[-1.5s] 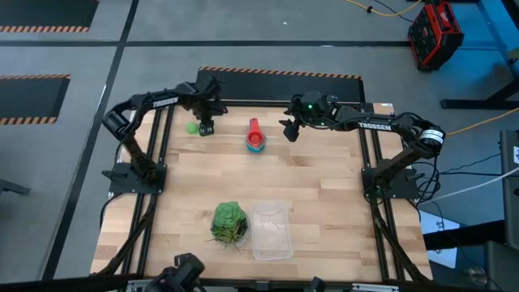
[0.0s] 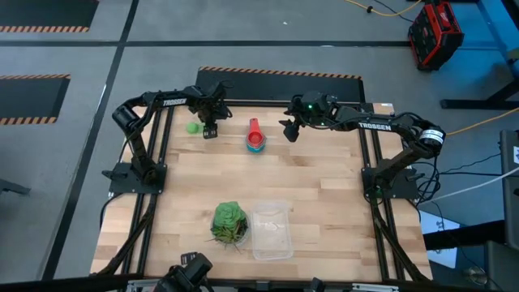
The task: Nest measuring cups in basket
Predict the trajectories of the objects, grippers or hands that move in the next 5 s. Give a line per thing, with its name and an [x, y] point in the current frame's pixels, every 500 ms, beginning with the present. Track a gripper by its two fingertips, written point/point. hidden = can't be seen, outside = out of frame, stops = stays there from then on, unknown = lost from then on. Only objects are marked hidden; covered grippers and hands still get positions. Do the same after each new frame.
green measuring cup: [194, 127] [194, 127] [194, 127] [194, 127] [194, 129] [196, 130] [213, 129] [240, 121] [260, 113] [264, 113] [265, 114]
robot's left gripper: [214, 123]/[215, 130] [214, 124]/[214, 130] [211, 127]/[212, 134] [213, 126]/[213, 133] [214, 128]/[214, 133] [216, 126]/[217, 131] [230, 125]/[231, 131] [259, 114]/[259, 119] [273, 97]/[272, 102] [278, 102]/[277, 107] [279, 102]/[278, 108]
robot's right gripper: [280, 121]/[285, 113] [280, 121]/[285, 113] [280, 121]/[285, 113] [280, 121]/[285, 113] [280, 121]/[285, 113] [280, 121]/[285, 113] [280, 121]/[285, 113] [280, 121]/[284, 112] [269, 122]/[270, 112] [266, 115]/[268, 104] [266, 111]/[267, 106]

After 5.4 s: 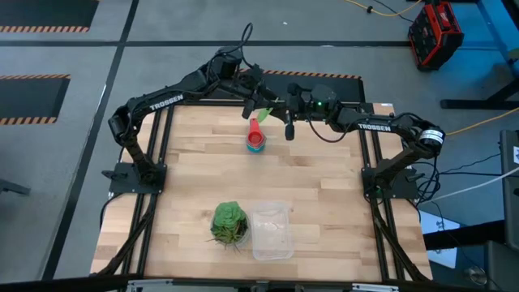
green measuring cup: [265, 113] [266, 113] [271, 115] [275, 118] [276, 119] [268, 117] [259, 114] [258, 121] [258, 127] [258, 129] [256, 131]
robot's left gripper: [279, 101]/[278, 107] [279, 97]/[279, 102] [277, 97]/[277, 103] [272, 84]/[274, 91] [244, 76]/[246, 83] [231, 107]/[232, 114] [233, 120]/[233, 126] [235, 123]/[236, 129] [237, 125]/[238, 131] [244, 131]/[245, 137] [244, 132]/[246, 138]
robot's right gripper: [267, 109]/[267, 108] [267, 110]/[267, 110] [270, 113]/[270, 112] [277, 119]/[277, 119] [279, 122]/[280, 122] [272, 105]/[272, 104] [262, 122]/[262, 122] [262, 128]/[262, 128] [262, 132]/[262, 132] stops

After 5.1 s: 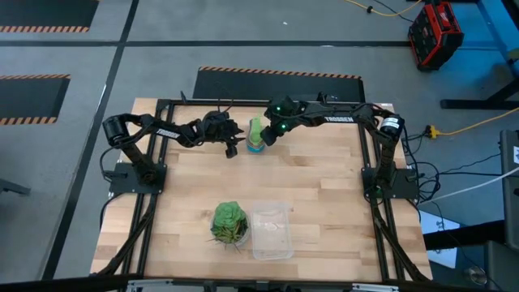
robot's left gripper: [244, 132]/[246, 138] [244, 132]/[246, 138] [241, 127]/[244, 133] [237, 122]/[241, 127] [240, 126]/[243, 131] stops
robot's right gripper: [262, 136]/[263, 135] [261, 134]/[263, 133] [265, 125]/[267, 124] [272, 125]/[273, 123] stops

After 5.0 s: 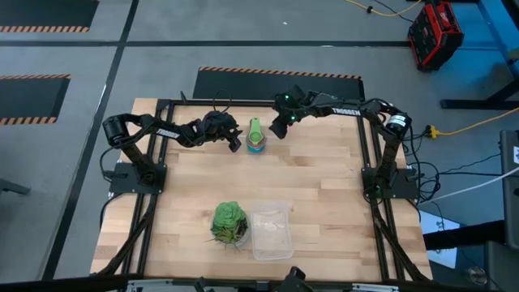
robot's right gripper: [270, 129]/[273, 123] [269, 132]/[272, 127] [269, 129]/[273, 124] [272, 122]/[275, 119] [270, 118]/[273, 118] [264, 121]/[268, 121] [263, 122]/[269, 121] [261, 122]/[267, 124] [253, 122]/[257, 125] [254, 122]/[259, 126] [255, 125]/[259, 130]

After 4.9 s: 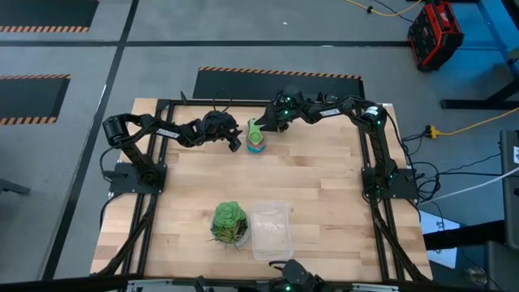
robot's left gripper: [239, 126]/[243, 131] [240, 126]/[243, 131] [239, 126]/[242, 130] [236, 134]/[240, 138] [240, 144]/[243, 148] [244, 140]/[248, 144] [241, 142]/[245, 146] [240, 139]/[244, 143] [240, 139]/[244, 143] [242, 138]/[245, 141] [243, 136]/[247, 139]
robot's right gripper: [255, 124]/[259, 129] [253, 128]/[258, 134] [253, 129]/[258, 134] [253, 129]/[258, 134] [253, 128]/[258, 134] [253, 128]/[258, 134] [256, 126]/[260, 132] [256, 126]/[261, 132] [260, 127]/[265, 132] [262, 131]/[269, 135] [260, 136]/[267, 139]

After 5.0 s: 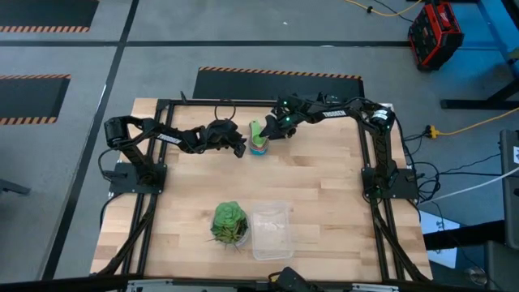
green measuring cup: [257, 134] [260, 135] [267, 137] [267, 137] [267, 137] [267, 137] [270, 139] stops
stack of red, grey and blue measuring cups: [258, 140] [260, 141] [267, 143] [267, 143] [267, 143] [268, 143] [271, 144] stops
robot's left gripper: [243, 136]/[247, 139] [249, 138]/[253, 142] [257, 138]/[261, 141] [257, 138]/[261, 142] [257, 138]/[261, 142] [257, 138]/[261, 142] [257, 138]/[261, 141] [257, 138]/[261, 141] [255, 134]/[259, 138] [259, 130]/[263, 133] [259, 129]/[263, 133]

